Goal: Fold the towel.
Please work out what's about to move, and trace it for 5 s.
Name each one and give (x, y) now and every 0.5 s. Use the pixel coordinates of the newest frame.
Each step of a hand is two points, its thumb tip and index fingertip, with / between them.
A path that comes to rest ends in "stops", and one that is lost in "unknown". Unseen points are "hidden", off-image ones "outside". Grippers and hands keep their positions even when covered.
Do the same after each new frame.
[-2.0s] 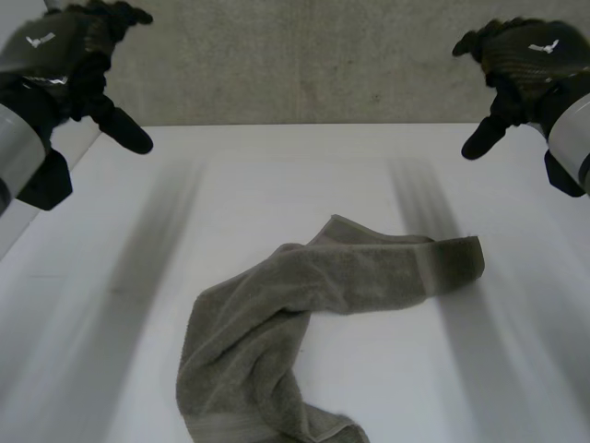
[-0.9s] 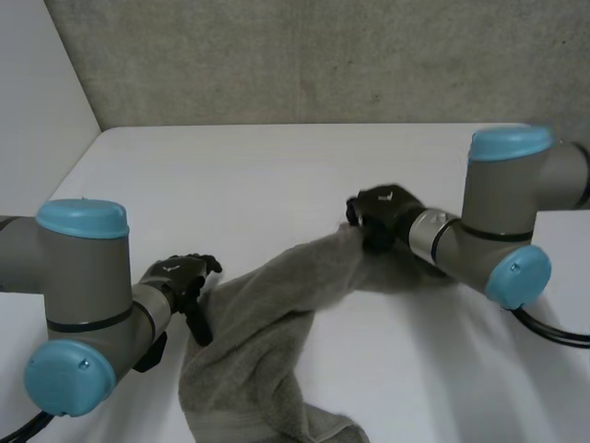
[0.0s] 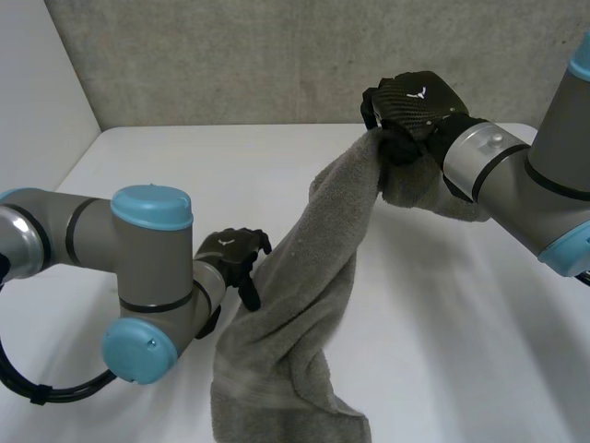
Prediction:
gray towel: (313, 291) (281, 97) (290, 249) (300, 258) (304, 260) (306, 259) (308, 258) (308, 260) (313, 198) (309, 253) (292, 109)
left robot hand: (254, 307)/(269, 252) (205, 74)/(208, 60) (240, 297)/(252, 281) (222, 277)/(238, 249) (195, 318)/(220, 261) (209, 305)/(229, 259) (207, 276)/(219, 254) (187, 260)/(198, 238) (147, 157)/(162, 135) (150, 199)/(166, 183) (132, 104)/(145, 84)
right robot hand: (385, 150)/(372, 128) (422, 32)/(411, 11) (390, 263)/(370, 244) (434, 283)/(422, 240) (455, 305)/(438, 255) (465, 308)/(447, 258) (464, 317)/(447, 273) (454, 335)/(441, 301) (518, 150)/(510, 131) (461, 188)/(448, 174) (485, 97)/(475, 76)

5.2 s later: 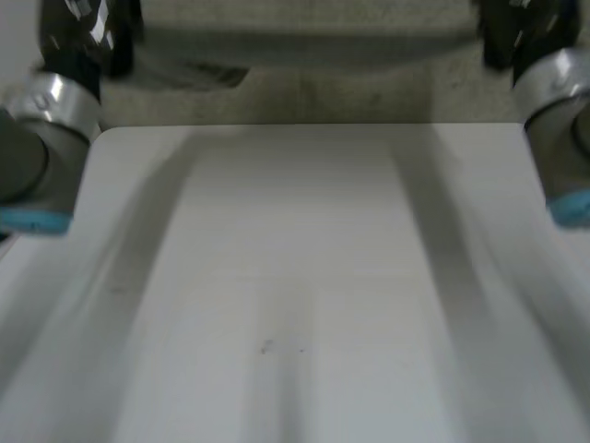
gray towel: (286, 51) (292, 139) (298, 210) (298, 210) (297, 210) (299, 212) (316, 239) (333, 266) (334, 246) stops
left robot hand: (124, 66)/(136, 44) (143, 173)/(155, 152) (157, 258)/(169, 238) (156, 258)/(168, 238) (155, 258)/(167, 239) (157, 261)/(169, 241) (162, 270)/(174, 251) (167, 280)/(180, 260) (200, 215)/(212, 199) (193, 206)/(207, 159) (174, 216)/(190, 129)
right robot hand: (495, 60)/(486, 37) (475, 174)/(465, 149) (459, 268)/(447, 239) (460, 270)/(448, 241) (462, 239)/(456, 227) (456, 261)/(447, 237) (496, 283)/(475, 257) (536, 305)/(503, 277) (492, 229)/(476, 208) (484, 239)/(467, 197) (490, 277)/(466, 208)

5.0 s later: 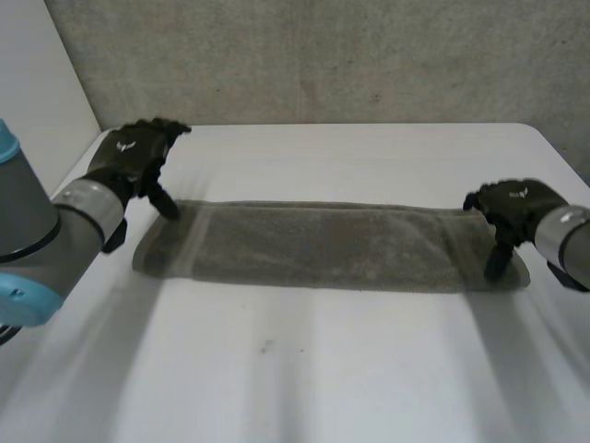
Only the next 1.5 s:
gray towel: (332, 246) (332, 246) (360, 246) (429, 263)
left robot hand: (174, 216)/(190, 129) (175, 244)/(188, 160) stops
right robot hand: (490, 277)/(466, 208) (513, 287)/(499, 247) (550, 271)/(540, 249) (576, 205)/(576, 175)

